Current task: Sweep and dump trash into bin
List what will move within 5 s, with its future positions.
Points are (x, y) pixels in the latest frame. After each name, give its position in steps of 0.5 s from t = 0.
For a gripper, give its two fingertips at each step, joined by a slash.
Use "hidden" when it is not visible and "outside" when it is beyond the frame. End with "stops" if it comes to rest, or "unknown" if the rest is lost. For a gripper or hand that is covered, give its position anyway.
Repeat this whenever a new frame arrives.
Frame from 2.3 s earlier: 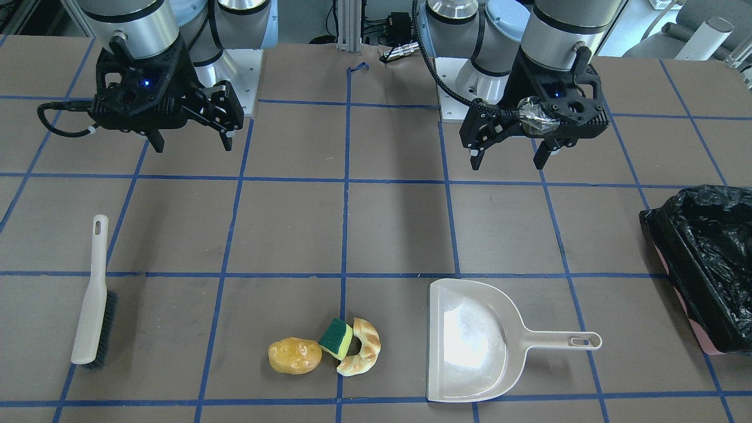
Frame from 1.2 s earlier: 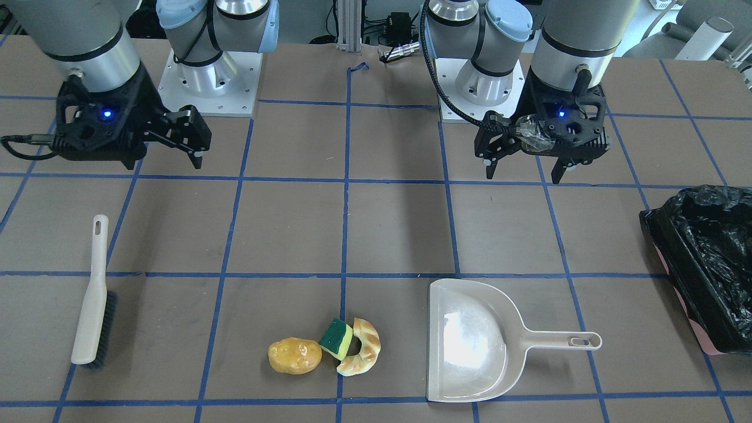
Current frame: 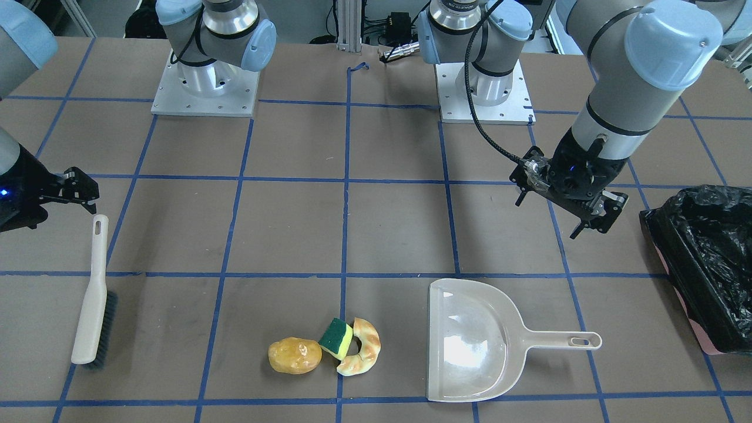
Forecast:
white hand brush: (93, 301) (93, 301) (93, 301) (92, 302) (91, 304) (92, 306) (129, 316) (166, 327) (202, 340) (240, 342) (280, 333)
golden bread roll: (295, 355) (295, 355) (295, 355) (295, 355) (295, 355) (295, 355) (295, 355) (295, 355) (295, 355) (304, 358) (322, 364)
robot's left gripper: (568, 235)/(519, 205) (563, 243)/(524, 206) (577, 290)/(550, 245) (596, 323)/(578, 275) (590, 344)/(576, 299) (582, 359)/(570, 315) (577, 363)/(566, 323) (575, 363)/(566, 327) (572, 362)/(563, 328) (571, 360)/(563, 329) (568, 354)/(563, 333)
robot's right gripper: (92, 210)/(36, 223) (100, 226)/(49, 238) (111, 237)/(63, 243) (120, 235)/(77, 240) (114, 237)/(91, 239) (107, 239)/(93, 240) (127, 237)/(114, 238) (180, 251)/(166, 252) (224, 272)/(211, 272) (267, 270)/(254, 269) (301, 260)/(288, 259)

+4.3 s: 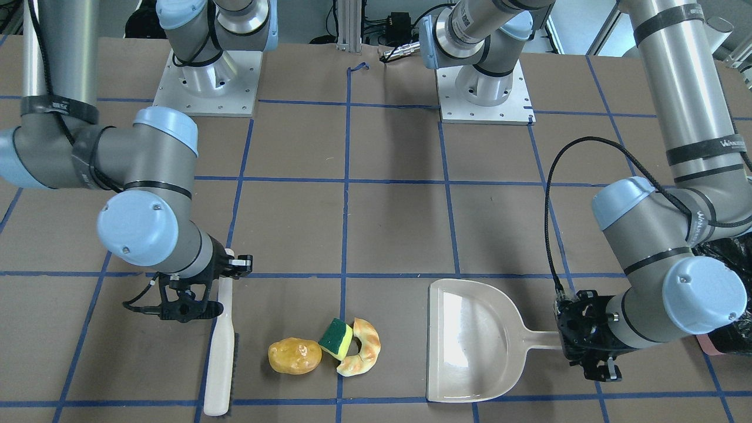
white hand brush: (221, 347) (261, 338) (302, 328) (332, 326) (360, 325) (390, 320) (426, 307) (457, 295) (444, 300) (387, 330) (367, 366)
golden bread roll: (295, 355) (314, 361) (332, 368) (355, 376) (380, 385) (398, 393) (406, 397) (412, 401) stops
yellow and green sponge: (336, 338) (342, 337) (349, 335) (366, 336) (385, 337) (409, 336) (444, 327) (472, 319) (448, 309) stops
curved croissant: (362, 348) (368, 347) (375, 347) (390, 345) (407, 342) (427, 342) (452, 347) (475, 351) stops
robot's right gripper: (250, 272)/(237, 272) (287, 265)/(274, 264) (319, 257)/(307, 256) (359, 261)/(346, 259) (388, 260)/(376, 258) (419, 252)/(406, 250) (451, 239)/(439, 238) (469, 228)/(457, 227) (458, 230)/(445, 228) (400, 251)/(386, 249) (369, 284)/(355, 282)

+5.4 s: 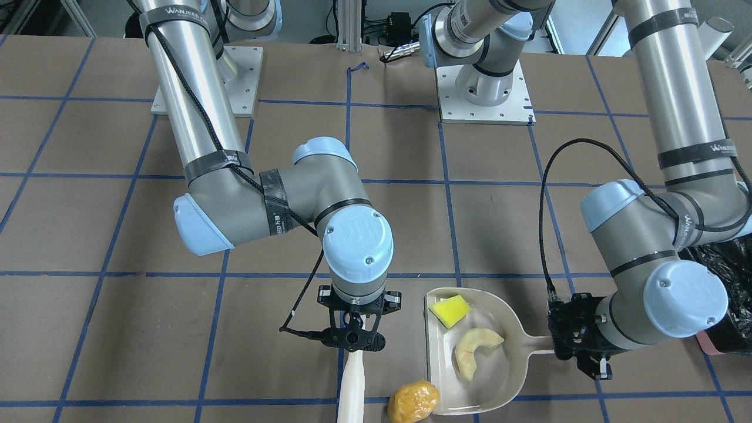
white hand brush: (351, 392) (357, 403) (364, 412) (391, 397) (412, 383) (390, 373) (369, 363) (339, 350) (245, 322) (150, 297) (111, 297)
white dustpan: (484, 350) (486, 352) (488, 354) (488, 354) (488, 354) (488, 355) (488, 355) (490, 356) (496, 358) (502, 360) (510, 360)
golden bread roll: (412, 401) (412, 401) (414, 400) (429, 394) (443, 389) (449, 389) (456, 389) (463, 389) (471, 393) (479, 396) (488, 397)
yellow and green sponge: (449, 311) (450, 313) (451, 315) (451, 315) (451, 315) (451, 316) (451, 317) (452, 318) (457, 321) (463, 325) (471, 325)
curved croissant: (475, 351) (476, 354) (477, 356) (477, 356) (477, 356) (479, 354) (480, 352) (483, 351) (489, 354) (496, 356) (505, 356)
robot's left gripper: (567, 353)/(563, 335) (567, 354)/(563, 336) (571, 358)/(566, 339) (570, 358)/(566, 340) (569, 358)/(565, 340) (569, 357)/(565, 339) (569, 357)/(565, 339) (572, 357)/(568, 339) (582, 357)/(576, 339) (586, 357)/(580, 339) (595, 356)/(589, 338)
robot's right gripper: (366, 310)/(352, 309) (365, 329)/(352, 329) (375, 326)/(362, 326) (396, 312)/(383, 312) (421, 292)/(408, 292) (443, 270)/(430, 269) (435, 262)/(422, 261) (366, 267)/(352, 264) (276, 237)/(261, 236) (181, 217)/(166, 216) (105, 228)/(91, 228)

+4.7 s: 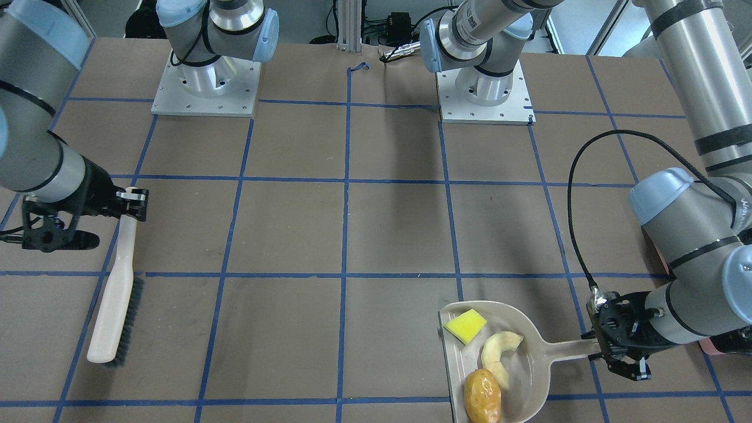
white hand brush: (116, 293) (107, 299) (98, 306) (90, 312) (91, 307) (93, 300) stops
white dustpan: (504, 361) (514, 360) (523, 359) (533, 358) (541, 357) (548, 356) (551, 355) (547, 357) stops
golden bread roll: (482, 397) (492, 397) (502, 397) (512, 397) (521, 394) (529, 392) (532, 391) (530, 393) stops
yellow and green sponge: (465, 325) (473, 325) (482, 325) (490, 325) (497, 324) (505, 322) (508, 321) (505, 324) stops
curved croissant: (499, 357) (508, 356) (517, 355) (526, 354) (533, 351) (540, 349) (543, 348) (540, 351) stops
robot's left gripper: (589, 357)/(583, 339) (600, 354)/(592, 336) (610, 349)/(602, 331) (623, 345)/(615, 327) (635, 341)/(627, 323) (638, 339)/(630, 322) (633, 343)/(626, 325) (629, 347)/(621, 330) (630, 356)/(616, 324) (631, 362)/(613, 320) (626, 361)/(610, 322)
robot's right gripper: (143, 216)/(128, 216) (102, 242)/(88, 242) (107, 250)/(93, 249) (114, 246)/(100, 246) (116, 247)/(94, 247) (114, 248)/(70, 246) (78, 231)/(21, 227) (63, 195)/(2, 188) (81, 198)/(20, 190) (94, 202)/(31, 192) (105, 202)/(43, 193)

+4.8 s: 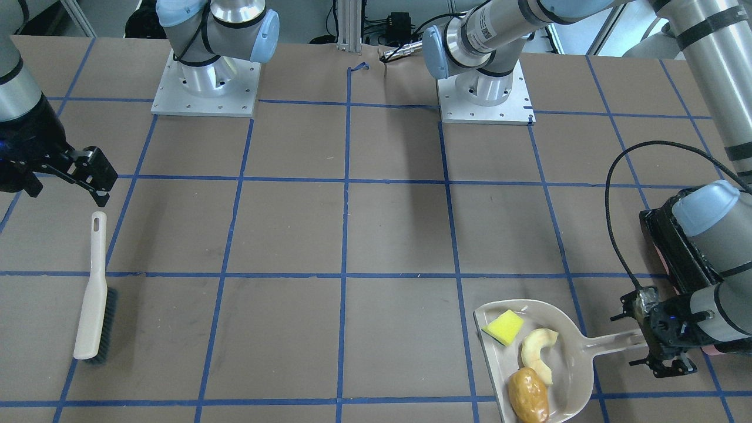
white dustpan: (544, 360) (545, 360) (545, 361) (586, 339) (637, 312) (692, 261) (747, 205) (750, 207) (750, 212) (749, 215) (749, 218)
golden bread roll: (528, 396) (529, 397) (531, 397) (571, 375) (620, 348) (678, 291) (738, 230) hidden hidden hidden (704, 254)
yellow and green sponge: (503, 327) (504, 328) (505, 329) (543, 310) (590, 286) (654, 239) (721, 187) (736, 190) (747, 196) (725, 212) (702, 227)
curved croissant: (537, 354) (539, 354) (540, 354) (577, 331) (623, 303) (683, 251) (746, 195) hidden hidden hidden (723, 224)
robot's left gripper: (628, 362)/(611, 321) (619, 353)/(610, 330) (619, 350)/(613, 334) (639, 346)/(631, 329) (711, 306)/(702, 289) outside outside outside outside outside outside
robot's right gripper: (103, 202)/(41, 193) (113, 200)/(50, 193) (174, 188)/(110, 188) (195, 161)/(131, 164) (213, 128)/(152, 135) (212, 126)/(151, 132) (214, 122)/(154, 128) stops

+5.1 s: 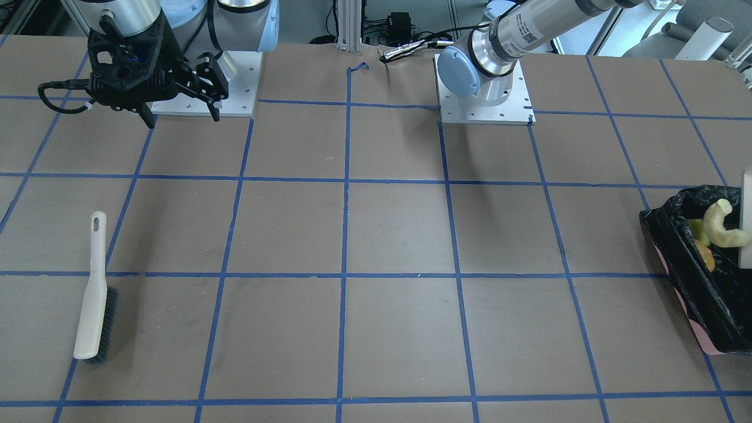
white dustpan: (748, 219) (746, 221) (743, 224) (727, 241) (673, 273) (615, 304) (565, 331) (514, 358) (502, 355) (496, 346) (493, 344)
curved croissant: (723, 224) (711, 227) (700, 230) hidden (697, 230) hidden hidden hidden hidden hidden hidden
robot's left gripper: outside outside outside outside outside (683, 331)/(680, 312) (616, 358)/(613, 339) (591, 369)/(586, 350) (579, 360)/(575, 342) (572, 352)/(569, 334) (565, 345)/(562, 327)
robot's right gripper: (215, 118)/(156, 124) (214, 120)/(154, 125) (198, 124)/(138, 128) stops

